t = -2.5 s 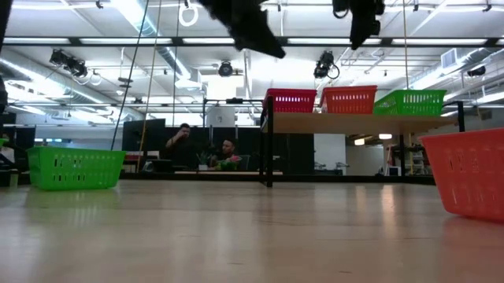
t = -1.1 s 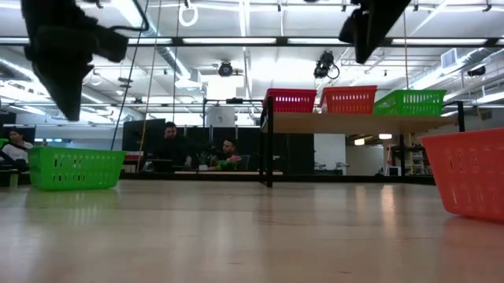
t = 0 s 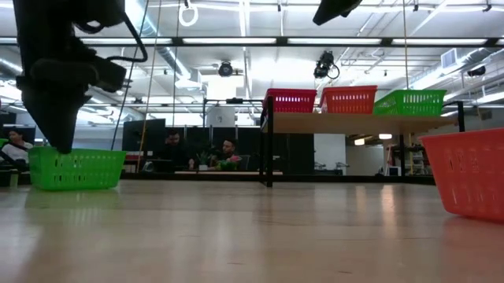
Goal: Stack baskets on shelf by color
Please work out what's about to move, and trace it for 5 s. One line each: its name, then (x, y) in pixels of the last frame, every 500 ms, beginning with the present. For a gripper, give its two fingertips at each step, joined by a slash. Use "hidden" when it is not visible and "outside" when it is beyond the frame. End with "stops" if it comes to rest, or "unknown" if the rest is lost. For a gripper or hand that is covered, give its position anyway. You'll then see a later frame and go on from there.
green plastic basket: (76, 168) (107, 167) (196, 138) (201, 133) (225, 129) (258, 161) (266, 167) (271, 171) (258, 165) (250, 169) (249, 171)
robot's left gripper: (62, 153)/(65, 154) (108, 176)/(109, 177) (196, 137)/(196, 136) (193, 138)/(193, 138) (214, 126)/(214, 126) (256, 174)/(256, 174) (272, 169)/(272, 171) (249, 147)/(248, 150) (218, 155)/(216, 160) (201, 113)/(201, 113) (184, 113)/(184, 112)
robot's right gripper: (327, 8)/(317, 24) (325, 41)/(314, 52) (324, 38)/(314, 49) (307, 36)/(299, 46) (300, 51)/(295, 59) (345, 65)/(338, 74) (339, 54)/(332, 64) (337, 62)/(329, 71) (332, 75)/(327, 83) (297, 55)/(297, 65) (238, 90)/(244, 98)

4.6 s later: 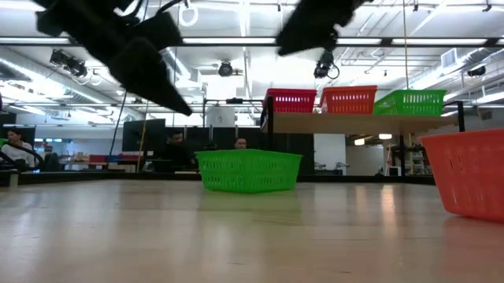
green plastic basket: (249, 171) (249, 171) (248, 171) (239, 166) (259, 113) (313, 59) (368, 47) (387, 51) (395, 67) (400, 80) (401, 84)
robot's left gripper: (192, 113)/(192, 113) (184, 109)/(185, 107) (182, 103)/(183, 100) (181, 104)/(182, 101) (181, 105)/(182, 102) (180, 105)/(181, 102) (180, 105)/(181, 102) (180, 105)/(180, 102) (177, 105)/(177, 102) stops
robot's right gripper: (277, 44)/(279, 56) (225, 103)/(233, 110) (216, 154)/(225, 155) (233, 176)/(236, 175) (265, 122)/(265, 122) (327, 47)/(327, 47) (391, 47)/(391, 47) (405, 50)/(405, 50) (414, 62)/(414, 62) (426, 77)/(426, 78) (416, 78)/(414, 78)

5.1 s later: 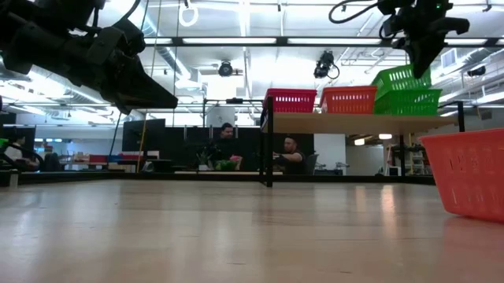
green plastic basket: (402, 84) (406, 97) stops
orange plastic basket: (474, 175) (474, 175) (474, 175) (474, 175) (474, 175) (474, 175) (474, 175) (474, 175) (474, 175) (473, 172) (469, 165)
robot's left gripper: (176, 104)/(176, 101) (176, 104)/(176, 101) (176, 104)/(176, 101) (176, 104)/(176, 102) (176, 104)/(176, 101) (173, 101)/(173, 98) (165, 95)/(164, 91) (154, 80)/(151, 75) (161, 74)/(158, 69) stops
robot's right gripper: (416, 78)/(414, 78) (417, 78)/(412, 79) (428, 75)/(423, 78) (420, 61)/(419, 68) (398, 9)/(393, 26) (440, 28)/(437, 47) outside outside outside outside outside

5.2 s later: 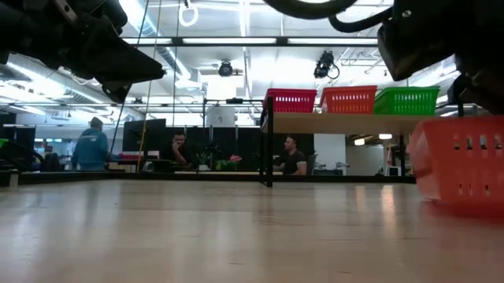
orange plastic basket: (468, 162) (438, 97) (354, 33) (350, 50) (347, 67) (346, 82) (348, 94) stops
robot's left gripper: (162, 73)/(159, 68) (162, 74)/(159, 69) (162, 73)/(159, 68) (165, 75)/(163, 71) (175, 81)/(174, 78) (178, 88)/(177, 86) (177, 88)/(176, 86) (175, 90)/(174, 87) (176, 87)/(175, 84) (164, 50)/(162, 46) outside
robot's right gripper: outside (462, 113)/(462, 113) (353, 33)/(353, 34) (347, 45)/(347, 45) (350, 71)/(350, 71) (347, 84)/(347, 85) (350, 87)/(350, 88) (349, 86)/(351, 88) (353, 62)/(356, 65) outside/(387, 10) outside

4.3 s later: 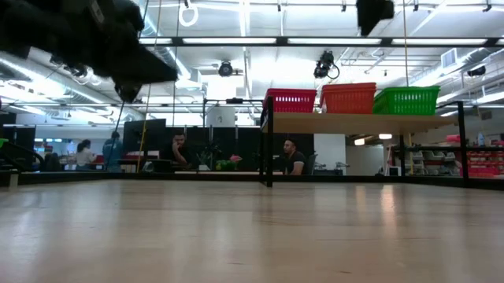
robot's left gripper: (175, 78)/(174, 74) outside outside outside outside outside outside outside outside outside outside
robot's right gripper: (361, 28)/(364, 37) outside outside outside outside outside outside outside (422, 1)/(422, 1) outside outside

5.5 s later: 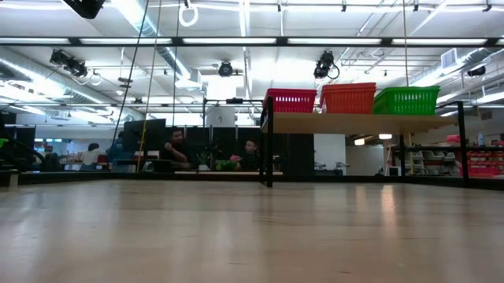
red plastic basket: hidden hidden (337, 30) (294, 51) (288, 71) (290, 77) (292, 86) (293, 97) stops
robot's right gripper: outside outside (339, 36)/(339, 36) (282, 55)/(282, 55) (293, 77)/(293, 77) (292, 85)/(292, 85) (296, 92)/(295, 92) (296, 92)/(295, 91) (290, 89)/(289, 91) (294, 91)/(293, 91) (294, 90)/(293, 90)

